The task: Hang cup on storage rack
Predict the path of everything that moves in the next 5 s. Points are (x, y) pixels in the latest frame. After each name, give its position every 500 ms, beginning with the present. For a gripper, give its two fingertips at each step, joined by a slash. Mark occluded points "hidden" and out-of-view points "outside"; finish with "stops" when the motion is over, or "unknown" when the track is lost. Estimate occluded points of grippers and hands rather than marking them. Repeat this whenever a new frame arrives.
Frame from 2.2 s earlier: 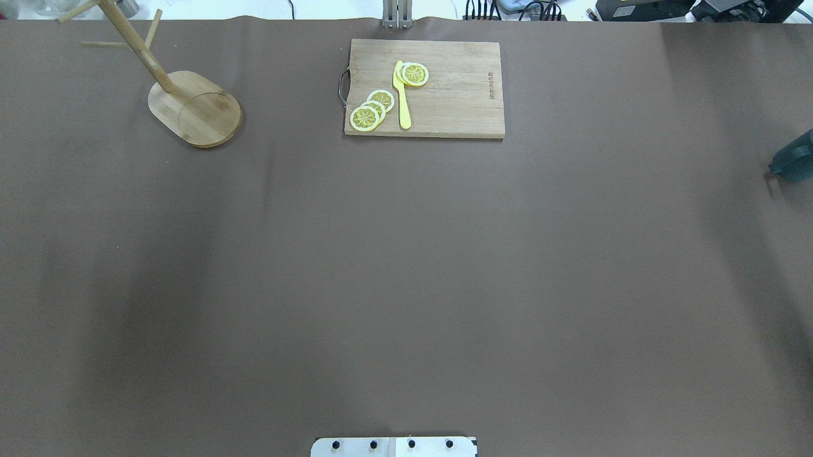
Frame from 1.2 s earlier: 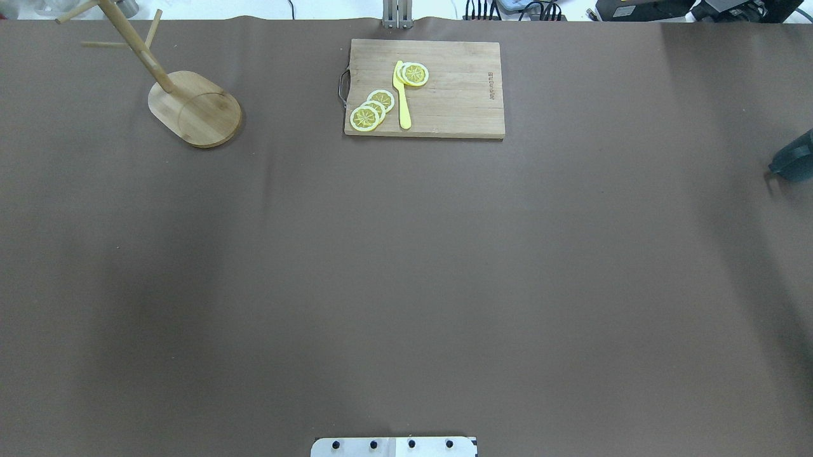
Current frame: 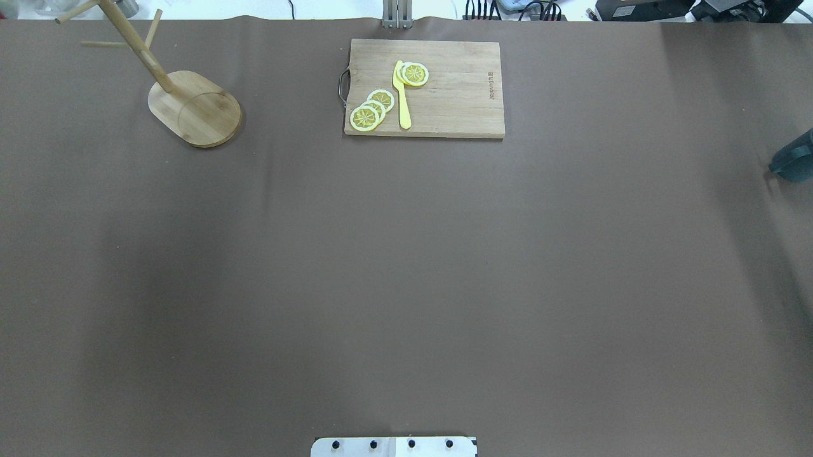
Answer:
dark blue mug: (800, 155) (800, 155) (800, 155) (801, 155) (802, 156) (803, 157) (804, 160) (792, 139) (746, 130) (656, 148) (551, 181)
robot's right gripper: outside outside outside outside outside outside outside outside (783, 127)/(785, 127) (687, 151)/(690, 151) (579, 186)/(582, 187)

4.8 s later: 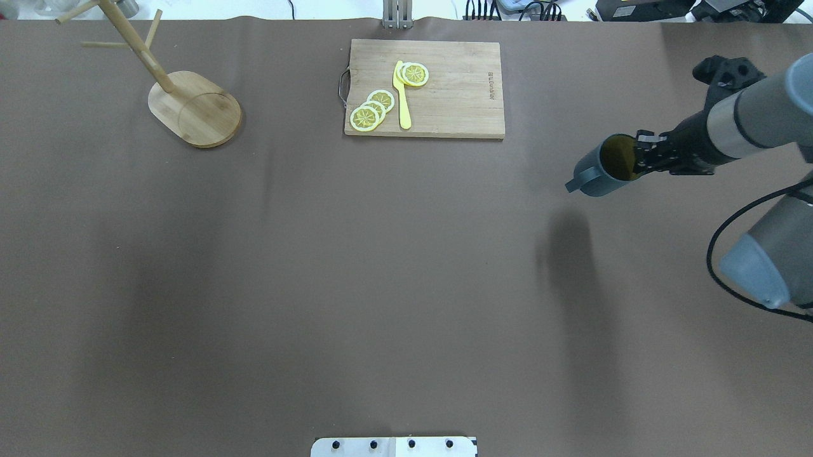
dark blue mug: (606, 165) (501, 198) (426, 231) (400, 252) (397, 258) stops
robot's left gripper: outside outside outside outside outside outside outside/(24, 114) (108, 133)/(139, 159) (200, 177)/(232, 203) (275, 223)/(311, 248) (318, 262)/(355, 287)
robot's right gripper: (638, 169)/(640, 170) (526, 206)/(529, 207) (445, 238)/(447, 240) (414, 257)/(417, 259) (404, 257)/(418, 267) (412, 222)/(459, 249) (493, 185)/(546, 202) (598, 161)/(652, 168) (718, 157)/(772, 156) outside outside

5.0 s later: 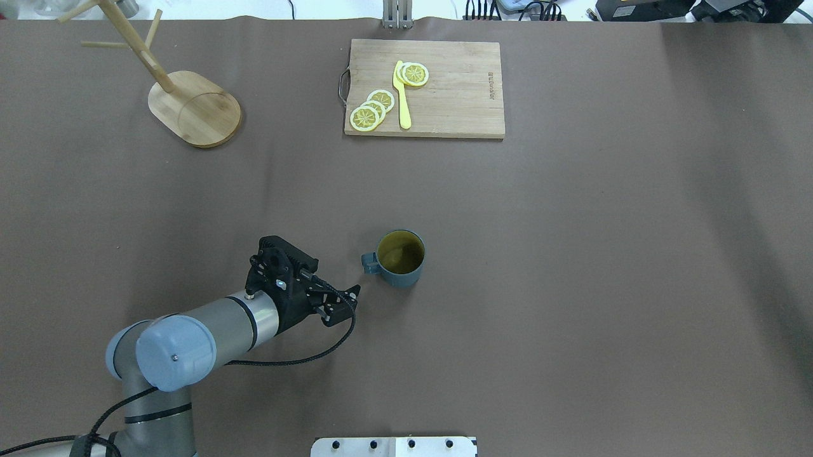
dark blue mug: (399, 259) (399, 259) (400, 259) (401, 259) (403, 259) (398, 262) (395, 251) (390, 210) (376, 164) (347, 110) (287, 40)
robot's left gripper: (319, 263)/(357, 288) (350, 275)/(383, 295) (350, 264)/(377, 279) (349, 250)/(370, 261) (362, 247)/(379, 256) (369, 251)/(373, 253) (372, 249)/(375, 250) (373, 223)/(375, 224) (358, 170)/(360, 169) (336, 134)/(338, 131) (295, 81)/(295, 78)

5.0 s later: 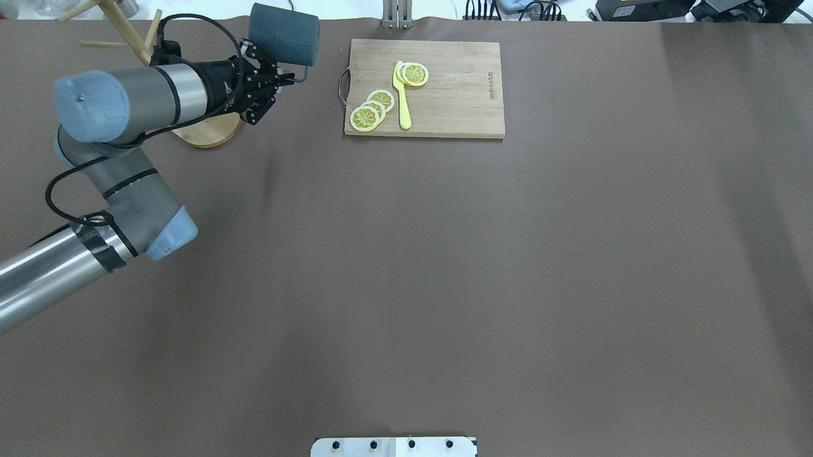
dark blue mug: (283, 37) (230, 3) (199, 0) (177, 0) (168, 0) (160, 0) (155, 2) (148, 6) stops
robot's left gripper: (292, 78)/(292, 75) (248, 36)/(247, 33) (214, 17)/(213, 13) (203, 21)/(201, 18) (195, 25)/(194, 22) (190, 28)/(188, 25) (184, 34)/(182, 31) (179, 39)/(178, 36) (177, 41)/(176, 38) (184, 55)/(164, 24) (184, 61)/(153, 12)

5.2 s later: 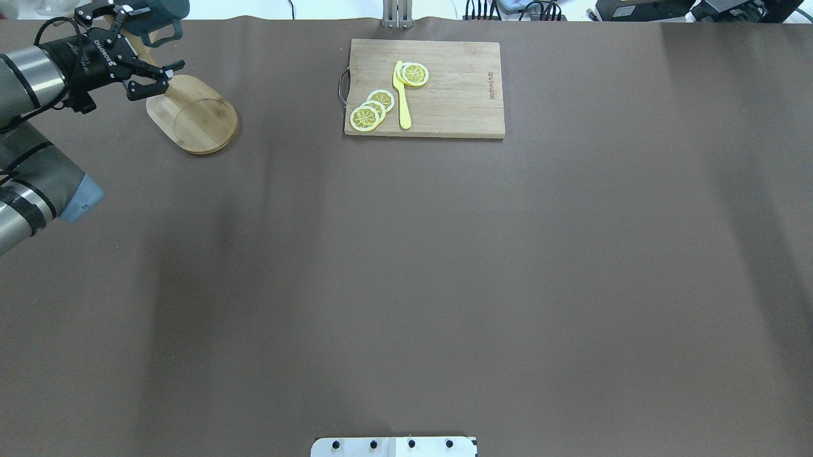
robot's left gripper: (183, 59)/(151, 10) (171, 62)/(138, 7) (172, 81)/(145, 15) (172, 92)/(151, 30) (168, 90)/(149, 37) (159, 90)/(146, 54) (152, 100)/(147, 83) (145, 110)/(147, 115) (128, 117)/(136, 140) (96, 100)/(110, 124) (30, 72)/(48, 98)

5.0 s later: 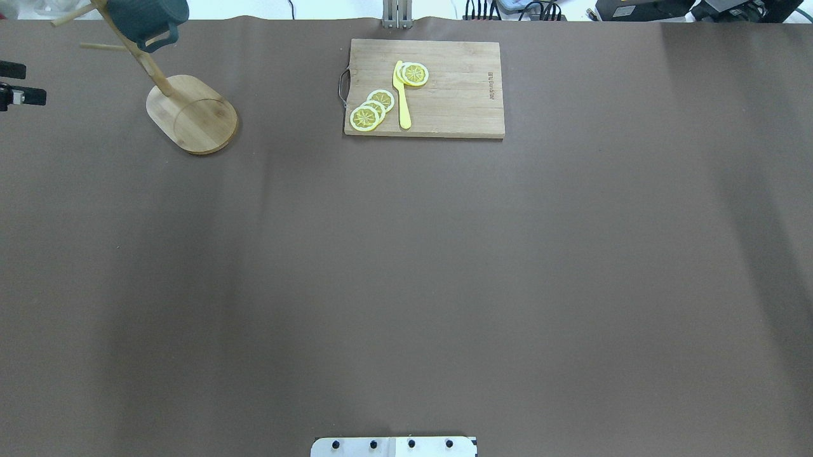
robot's left gripper: (28, 72)/(47, 97) (3, 75)/(26, 98) outside outside outside outside outside outside outside stops

